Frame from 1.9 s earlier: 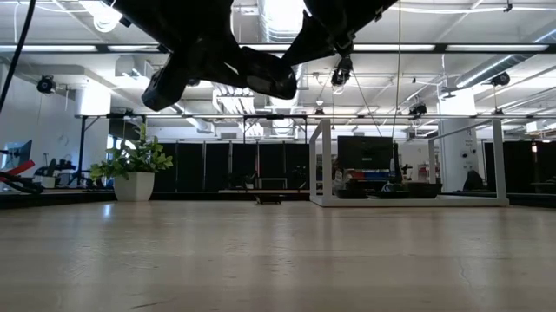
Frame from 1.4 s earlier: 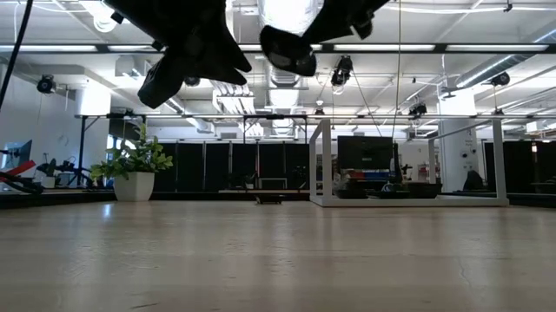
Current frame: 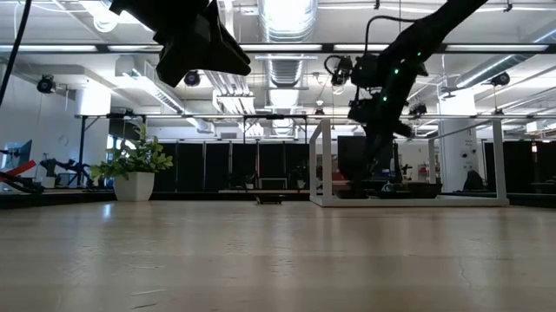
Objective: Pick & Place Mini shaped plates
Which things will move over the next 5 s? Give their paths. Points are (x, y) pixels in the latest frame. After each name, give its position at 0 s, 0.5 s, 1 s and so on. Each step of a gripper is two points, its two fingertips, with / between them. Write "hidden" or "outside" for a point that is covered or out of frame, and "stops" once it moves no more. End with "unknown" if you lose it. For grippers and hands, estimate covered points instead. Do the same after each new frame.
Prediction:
black oval mini plate: (358, 169) (354, 174) (350, 178) (353, 181) (362, 186) stops
robot's left gripper: (246, 61)/(247, 69) (245, 61)/(247, 69) (245, 61)/(247, 69) (246, 61)/(247, 69) (246, 61)/(247, 69) (247, 59)/(249, 66) (250, 54)/(253, 60) (272, 44)/(273, 47) stops
robot's right gripper: (367, 159)/(367, 159) (363, 168)/(363, 168) (358, 166)/(358, 166) (358, 166)/(358, 166) (358, 157)/(362, 158) (376, 96)/(376, 97) (463, 50)/(462, 50) outside outside outside outside

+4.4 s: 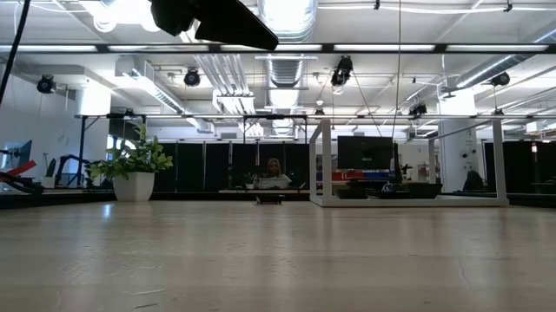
black angular mini bowl: hidden hidden hidden hidden hidden hidden hidden (462, 55) (437, 78) (405, 105) (405, 140)
robot's left gripper: (273, 42)/(275, 45) (273, 42)/(275, 45) (273, 42)/(275, 45) (273, 42)/(275, 45) (273, 42)/(275, 45) (273, 43)/(274, 46) (272, 44)/(274, 47) (272, 44)/(274, 47) (272, 44)/(273, 47) (276, 27)/(280, 28) (263, 25)/(269, 27)
robot's right gripper: outside outside outside outside outside outside outside (498, 47)/(498, 47) (431, 77)/(431, 77) (408, 100)/(408, 100) (413, 135)/(413, 135)

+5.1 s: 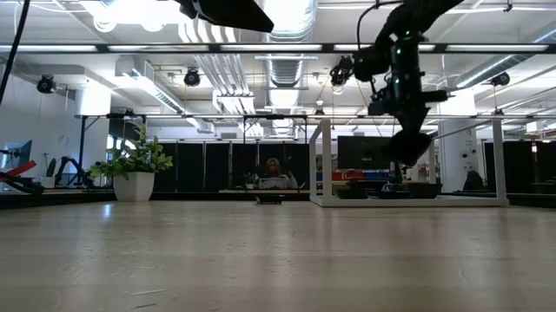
black angular mini bowl: (407, 147) (404, 161) (404, 165) (404, 166) (406, 172) (408, 188) stops
robot's left gripper: (263, 25)/(269, 27) (263, 25)/(269, 28) (263, 25)/(269, 28) (263, 25)/(269, 28) (263, 25)/(269, 28) (263, 26)/(269, 28) (263, 52)/(270, 54) (255, 122)/(260, 122) (239, 141)/(245, 138) (245, 177)/(251, 175) (249, 190)/(255, 188)
robot's right gripper: (413, 141)/(413, 141) (409, 155)/(409, 155) (411, 159)/(411, 159) (410, 160)/(410, 160) (409, 160)/(411, 159) (407, 151)/(412, 149) (399, 99)/(402, 100) (390, 55)/(392, 57) (387, 47)/(388, 49) stops

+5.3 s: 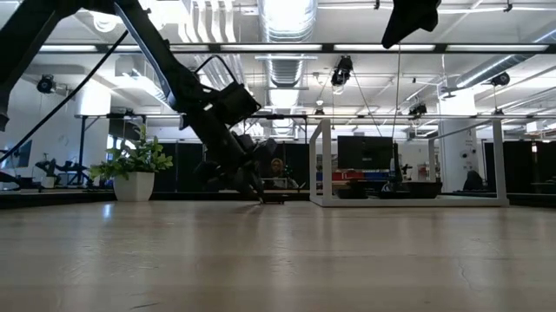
black square mini plate: (272, 198) (273, 198) (270, 192) (275, 197) (280, 198) (280, 198) (279, 197) (279, 196) (279, 165) (283, 100) (306, 60)
robot's left gripper: (251, 192)/(258, 189) (252, 191)/(259, 188) (255, 198)/(260, 196) (259, 191)/(259, 191) (260, 187)/(260, 187) (259, 188)/(261, 187) (256, 195)/(262, 192) (259, 194)/(260, 194) (264, 170)/(264, 170) (262, 88)/(262, 88) (285, 44)/(285, 44)
robot's right gripper: (384, 46)/(386, 48) (382, 44)/(383, 46) (381, 44)/(382, 46) (381, 44)/(382, 46) (381, 44)/(382, 46) (381, 44)/(382, 46) (381, 44)/(382, 46) (381, 44)/(382, 46) (381, 43)/(382, 45) (371, 21)/(370, 23) (356, 7)/(354, 9)

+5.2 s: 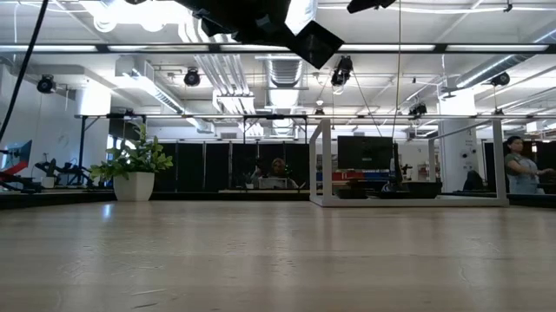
black square mini plate: (315, 44) (318, 39) (318, 41) (319, 39) (320, 39) (338, 39) (368, 74) (397, 120) (414, 153) (426, 177) (435, 195)
robot's left gripper: (292, 43)/(292, 43) (296, 38)/(296, 38) (296, 37)/(296, 37) (297, 37)/(297, 37) (295, 37)/(300, 36) (293, 37)/(300, 36) (292, 24)/(298, 22) stops
robot's right gripper: (352, 9)/(351, 11) (338, 24)/(337, 25) (335, 36)/(334, 36) (335, 34)/(335, 34) (335, 34)/(335, 34) (345, 25)/(345, 25) (376, 57)/(376, 57) (405, 108)/(405, 108) (391, 125)/(391, 125) (396, 128)/(396, 128) (424, 145)/(424, 145)

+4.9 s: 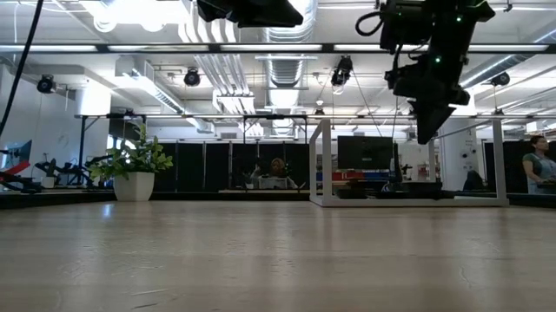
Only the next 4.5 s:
black square mini plate: (435, 195) (435, 195) (435, 195) (435, 195) (436, 195) (436, 194) (435, 193) (433, 190) (432, 187) (424, 179)
robot's right gripper: (422, 143)/(422, 143) (429, 151)/(431, 151) (425, 170)/(431, 170) (427, 185)/(433, 184) (428, 191)/(434, 190) (424, 189)/(430, 187) (429, 193)/(434, 191) (434, 196)/(437, 195) (435, 190)/(435, 190) (419, 168)/(419, 168)

